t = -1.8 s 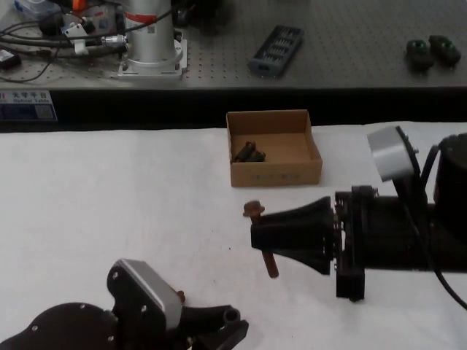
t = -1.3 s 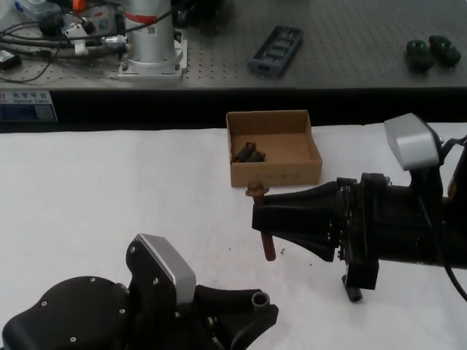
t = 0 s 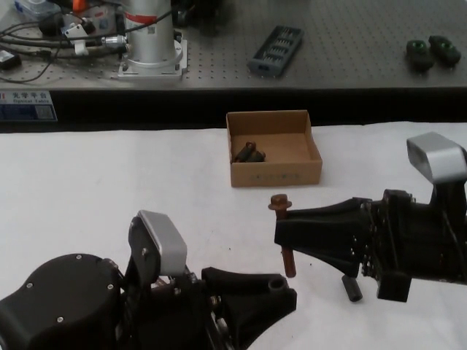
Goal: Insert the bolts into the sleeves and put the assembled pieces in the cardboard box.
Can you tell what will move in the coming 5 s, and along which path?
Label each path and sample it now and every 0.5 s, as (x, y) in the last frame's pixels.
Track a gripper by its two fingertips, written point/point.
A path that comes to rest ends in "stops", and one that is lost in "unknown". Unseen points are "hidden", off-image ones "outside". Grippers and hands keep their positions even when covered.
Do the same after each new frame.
rusty bolt: (285, 235) (286, 238) (286, 238) (288, 250) (288, 246) (294, 250) (295, 253) (295, 257) (295, 261) (295, 264) (290, 269)
black sleeve: (277, 289) (289, 301) (294, 295) (294, 293) (290, 289) (299, 293) (301, 297) (304, 301) (304, 305) (304, 308) (301, 311)
robot's left gripper: (280, 292)/(290, 303) (289, 304)/(298, 316) (295, 300)/(304, 312) (295, 290)/(304, 302) (288, 285)/(297, 294) (296, 292)/(305, 300) (300, 297)/(308, 304) (301, 299)/(310, 307) (301, 301)/(309, 310) (299, 303)/(308, 313) (290, 301)/(298, 310)
robot's right gripper: (281, 232)/(282, 230) (282, 233)/(283, 230) (282, 232)/(283, 230) (285, 247)/(285, 245) (285, 244)/(286, 241) (288, 249)/(288, 247) (289, 251)/(289, 248) (288, 257)/(288, 254) (288, 259)/(288, 257) (289, 265)/(288, 262) (288, 266)/(288, 263)

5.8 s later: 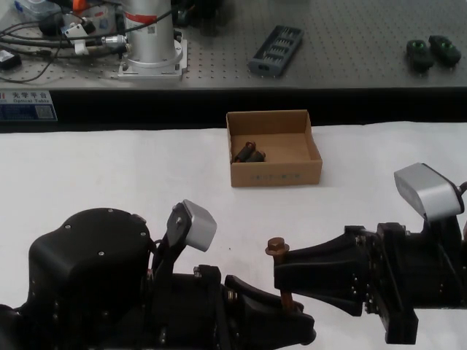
rusty bolt: (282, 276) (282, 280) (276, 297) (271, 284) (256, 291) (246, 291) (230, 284) (260, 281) hidden hidden hidden
black sleeve: (296, 316) (296, 320) (287, 323) (290, 306) (279, 320) (268, 324) (240, 317) (231, 295) (253, 278) (245, 316) hidden
robot's left gripper: (293, 310)/(300, 319) (294, 316)/(301, 325) (289, 320)/(296, 329) (294, 303)/(302, 313) (281, 320)/(289, 331) (255, 341)/outside (240, 313)/(246, 328) (227, 295)/(233, 310) (254, 274)/(261, 288) (246, 321)/(254, 335) outside
robot's right gripper: (277, 282)/(277, 279) (277, 289)/(277, 286) (280, 306)/(277, 292) (279, 285)/(275, 272) (289, 267)/(287, 260) (290, 268)/(288, 261) (300, 256)/(299, 250) (300, 256)/(299, 249) (300, 256)/(299, 250) (299, 271)/(301, 266) (301, 285)/(304, 281)

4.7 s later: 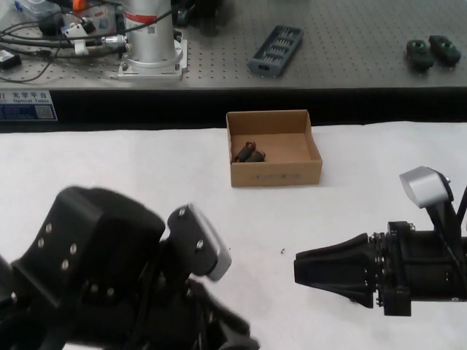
black sleeve: (242, 332) hidden hidden hidden hidden hidden (268, 327) (228, 262) (212, 249) (199, 238) (190, 249)
robot's left gripper: (244, 331)/(251, 345) outside outside outside outside outside (258, 340)/(269, 348) (237, 269)/(249, 277) (207, 250)/(220, 258) (196, 243)/(210, 249) (183, 254)/(197, 260)
robot's right gripper: (300, 273)/(301, 268) (304, 281)/(306, 277) (319, 262)/(321, 257) (320, 260)/(322, 254) (320, 263)/(322, 257) (320, 268)/(322, 263) (320, 272)/(323, 267) (327, 297)/(331, 292) (371, 289)/(383, 293) (383, 315)/(404, 329) (372, 321)/(391, 336)

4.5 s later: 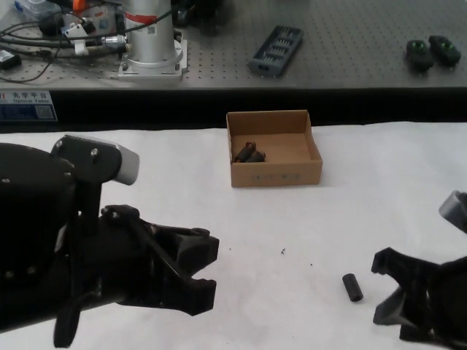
black sleeve: (199, 238) (190, 249) (187, 260) (183, 263) (177, 265) (177, 266) (177, 268) (176, 269) (174, 275) (171, 283) (171, 285)
robot's left gripper: (196, 243)/(210, 249) (183, 254)/(197, 260) (181, 267)/(194, 273) (179, 271)/(192, 278) (171, 269)/(184, 276) (170, 271)/(183, 278) (169, 272)/(183, 280) (169, 272)/(183, 280) (164, 286)/(178, 294) stops
robot's right gripper: (383, 315)/(404, 329) (372, 321)/(391, 336) outside outside outside outside outside outside outside outside outside

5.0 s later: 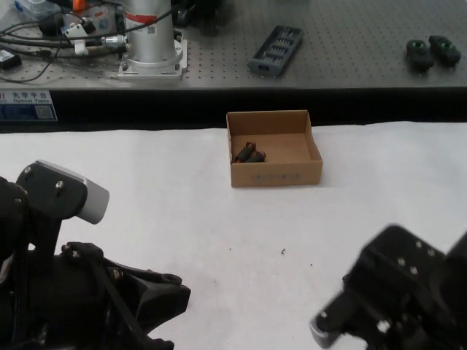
rusty bolt: hidden (336, 343) hidden hidden hidden hidden hidden (352, 349) (344, 346) (329, 346) hidden
black sleeve: (171, 285) (170, 284) (169, 283) (166, 281) (164, 279) (162, 281) (160, 287) (158, 293) stops
robot's left gripper: (163, 289)/(176, 297) (163, 289)/(176, 297) (161, 287)/(175, 295) (159, 285)/(172, 292) (156, 283)/(170, 290) (156, 282)/(169, 290) (150, 296)/(164, 304) stops
robot's right gripper: outside outside/(361, 349) outside/(362, 336) outside (304, 332)/(329, 346) outside outside (353, 332)/outside (347, 329)/(366, 349) (318, 334)/outside outside

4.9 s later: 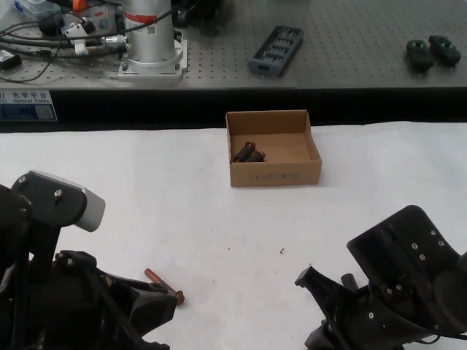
rusty bolt: hidden hidden hidden hidden hidden hidden hidden (352, 265) (332, 233) (321, 210) (324, 215)
black sleeve: (158, 293) (160, 295) (163, 298) (165, 299) (165, 300) (165, 300) (182, 308) (204, 319) (246, 329) (282, 324) (301, 306)
robot's left gripper: (150, 298)/(163, 305) (150, 298)/(164, 306) (155, 303)/(168, 311) (156, 305)/(170, 312) (156, 305)/(170, 312) (156, 305)/(170, 312) (156, 305)/(170, 312) (175, 326)/(188, 332) (239, 333)/(250, 341) (275, 334)/(285, 344) (296, 315)/(306, 324)
robot's right gripper: (316, 346)/(319, 348) outside outside outside outside outside outside (365, 308)/(370, 308) (323, 205)/(327, 205) (317, 188)/(321, 188) (323, 201)/(326, 200)

